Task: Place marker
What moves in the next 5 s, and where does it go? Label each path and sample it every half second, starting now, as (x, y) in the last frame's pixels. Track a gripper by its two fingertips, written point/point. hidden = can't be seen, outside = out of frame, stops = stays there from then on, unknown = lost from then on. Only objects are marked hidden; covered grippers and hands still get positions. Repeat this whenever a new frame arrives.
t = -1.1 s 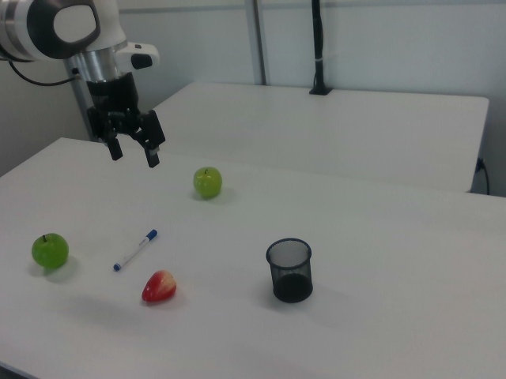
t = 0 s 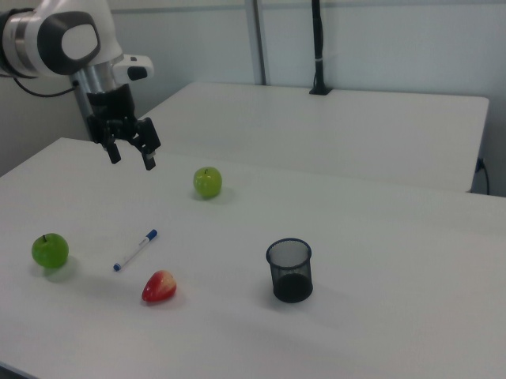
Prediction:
white marker with blue cap: (136, 250) (136, 250) (136, 250) (136, 250) (136, 250) (136, 250) (135, 250) (134, 241) (132, 224) (133, 208) (169, 204)
gripper: (153, 168)/(121, 163) (145, 190)/(118, 183) (155, 217)/(129, 210) (157, 233)/(131, 228) (161, 239)/(137, 234) (159, 241)/(143, 238) (155, 242)/(148, 240) (154, 241)/(149, 240) (154, 235)/(149, 234) (151, 200)/(146, 199) (172, 188)/(167, 186)

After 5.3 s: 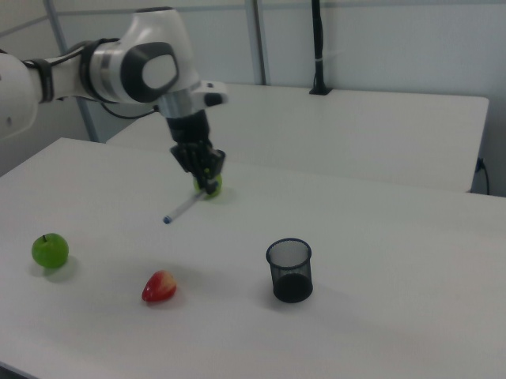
white marker with blue cap: (191, 202) (239, 209) (287, 216) (297, 225) (298, 235) (296, 248) (293, 263) stops
gripper: (212, 192)/(206, 190) (273, 207)/(267, 205) (313, 202)/(306, 200) (326, 203)/(320, 201) (320, 218)/(314, 215) (319, 221)/(310, 218) (326, 220)/(295, 210) (314, 211)/(282, 202) (239, 179)/(208, 174) (160, 172)/(128, 170) (149, 169)/(116, 167)

